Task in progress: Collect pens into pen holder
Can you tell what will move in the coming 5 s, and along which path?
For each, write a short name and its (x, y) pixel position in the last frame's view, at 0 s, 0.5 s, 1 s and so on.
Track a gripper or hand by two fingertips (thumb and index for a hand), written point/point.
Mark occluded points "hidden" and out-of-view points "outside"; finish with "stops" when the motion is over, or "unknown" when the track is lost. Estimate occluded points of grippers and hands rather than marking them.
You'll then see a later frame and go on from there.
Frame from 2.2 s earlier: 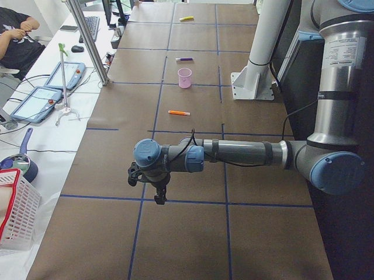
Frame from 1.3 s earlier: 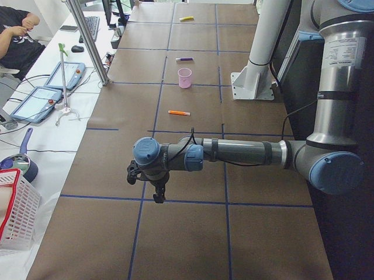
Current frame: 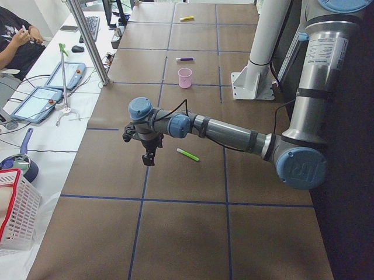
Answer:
green pen: (188, 155) (188, 155) (188, 155) (188, 155) (188, 155) (188, 155) (188, 155) (188, 155) (188, 155) (185, 143) (180, 121)
hand on the left: (24, 30)/(29, 33) (36, 33)/(40, 35) (48, 35)/(51, 38) (57, 37)/(59, 40) (57, 37)/(60, 40) (56, 37)/(59, 40) (54, 37)/(58, 40) stops
hand on the right: (34, 37)/(40, 43) (41, 36)/(46, 40) (48, 35)/(53, 38) (53, 35)/(57, 36) stops
robot's left gripper: (153, 167)/(160, 151) (161, 146)/(170, 133) (167, 146)/(177, 134) (169, 154)/(179, 142) (173, 156)/(183, 144) (177, 158)/(187, 147) (178, 157)/(187, 147) (179, 157)/(187, 149) (183, 154)/(185, 152) (182, 153)/(184, 151) (177, 141)/(179, 139)
robot's right gripper: (184, 3)/outside (184, 3)/outside (185, 6)/(185, 2) (187, 15)/(187, 10) (191, 17)/(190, 12) stops

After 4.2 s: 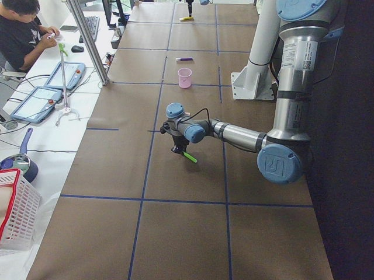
green pen: (188, 156) (183, 134) (179, 112) (174, 90) hidden hidden hidden hidden hidden hidden hidden
hand on the left: (53, 35)/(56, 39) (52, 36)/(56, 39) (52, 36)/(55, 39) (51, 37)/(54, 39) (50, 37)/(54, 39) (54, 38)/(57, 40) (67, 44)/(72, 45) (81, 49)/(86, 50) (74, 46)/(79, 47) (67, 42)/(71, 44) (61, 39)/(65, 41)
robot's left gripper: (183, 154)/(184, 152) (181, 150)/(183, 149) (173, 126)/(175, 124) (169, 90)/(171, 88) (170, 74)/(172, 72) (172, 62)/(174, 60) (177, 62)/(178, 60) (175, 60)/(177, 58) (173, 61)/(174, 59) (174, 64)/(176, 62) (178, 66)/(179, 65)

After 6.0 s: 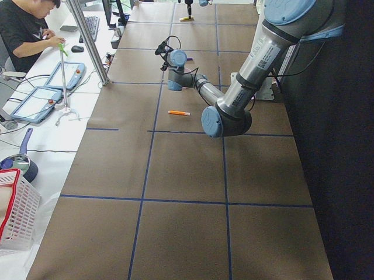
yellow pen: (186, 19) (186, 19) (186, 19) (186, 19) (185, 18) (181, 17) (171, 15) (161, 13) (156, 19) (159, 27) (165, 33)
hand on the left: (61, 40)/(65, 41) (61, 38)/(64, 39) (61, 35)/(64, 36) (61, 34)/(64, 35) (61, 37)/(64, 38) (61, 39)/(65, 40) (61, 39)/(65, 40) (60, 40)/(64, 41) (53, 39)/(56, 40) (45, 38)/(47, 40) (40, 38)/(42, 41)
hand on the right: (50, 34)/(54, 37) (50, 33)/(55, 35) (51, 33)/(56, 33) (51, 32)/(56, 33) (50, 33)/(54, 35) (49, 34)/(53, 36) (48, 34)/(52, 37) (47, 33)/(51, 37) (45, 33)/(50, 37) (44, 34)/(48, 38) (41, 36)/(45, 40)
robot's left gripper: (164, 67)/(173, 56) (153, 68)/(161, 56) (151, 73)/(158, 61) (149, 75)/(156, 62) (148, 74)/(155, 62) (147, 81)/(153, 68) (152, 94)/(159, 83) (166, 101)/(173, 91) (173, 107)/(181, 98) (171, 115)/(179, 105) (171, 116)/(178, 106)
robot's right gripper: (190, 19)/(189, 15) (191, 20)/(190, 15) (190, 21)/(189, 16) (190, 21)/(190, 19) (190, 20)/(190, 19) (181, 20)/(181, 19) (171, 14)/(171, 14) (162, 16)/(162, 15) (159, 24)/(159, 24) (162, 30)/(162, 29) (171, 38)/(170, 37)

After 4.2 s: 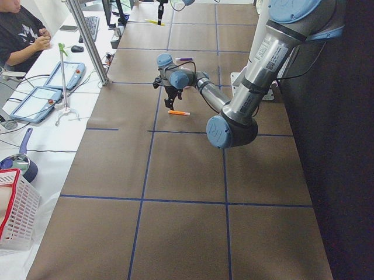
yellow pen: (155, 23) (161, 29) (167, 36) (172, 43) (174, 52) (175, 60) (177, 67) (178, 68) (179, 69) (179, 69) hidden
hand on the left: (49, 38)/(50, 40) (43, 38)/(45, 40) (38, 38)/(40, 41) (34, 38)/(37, 41) stops
hand on the right: (45, 33)/(49, 37) (43, 35)/(47, 39) (40, 36)/(44, 40) stops
robot's right gripper: (159, 26)/(160, 26) (166, 34)/(166, 33) (172, 41)/(172, 40) (175, 47)/(175, 46) (175, 58)/(175, 56) (174, 66)/(174, 65) (181, 72)/(180, 71) (182, 72)/(181, 71) stops

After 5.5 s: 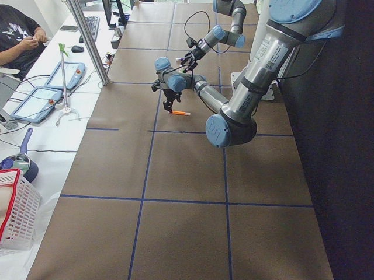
orange pen: (179, 113) (179, 113) (179, 113) (179, 113) (179, 113) (179, 113) (179, 113) (180, 113) (177, 106) (173, 96) (168, 79)
hand on the left: (34, 38)/(38, 41) (34, 37)/(37, 40) (33, 36)/(36, 39) (33, 36)/(36, 39) (35, 37)/(38, 40) (38, 37)/(41, 40) (40, 35)/(44, 38) (42, 33)/(46, 37) (34, 23)/(36, 26) (19, 9)/(18, 8) outside
robot's left gripper: (172, 113)/(179, 103) (171, 112)/(179, 103) (172, 113)/(179, 103) (173, 114)/(180, 104) (175, 116)/(182, 107) (175, 116)/(181, 107) (177, 114)/(180, 111) (178, 114)/(179, 112) (173, 109)/(174, 107) (167, 91)/(169, 89) (164, 68)/(166, 66)
robot's right gripper: (183, 73)/(181, 66) (178, 66)/(176, 59) (169, 53)/(167, 46) (171, 50)/(170, 42) (173, 49)/(172, 42) (173, 49)/(172, 42) (173, 49)/(172, 42) (173, 49)/(172, 41) (173, 49)/(171, 41) (175, 50)/(174, 42) (179, 56)/(178, 48)

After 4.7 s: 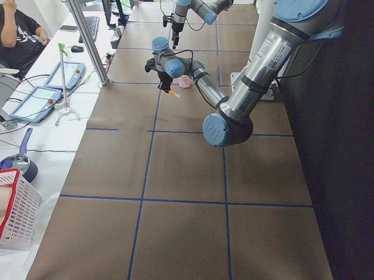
orange pen: (171, 92) (166, 69) (161, 47) (165, 45) (174, 55) (172, 57) (175, 61) (179, 64) (182, 68) (184, 73) (185, 76)
hand on the left: (13, 3)/(11, 1) outside outside outside (32, 21)/(30, 17) (32, 22)/(31, 19) (36, 25)/(37, 25) (39, 28)/(43, 32) (41, 30)/(45, 35) stops
robot's left gripper: (166, 81)/(167, 79) (164, 61)/(165, 59) (160, 46)/(161, 43) (169, 41)/(171, 39) (175, 56)/(177, 53) (171, 60)/(173, 57) (174, 66)/(176, 64) (178, 65)/(179, 62) (181, 66)/(182, 64) (180, 68)/(184, 64) (178, 68)/(186, 57)
robot's right gripper: (177, 52)/(176, 44) (180, 59)/(179, 51) (181, 59)/(180, 52) stops

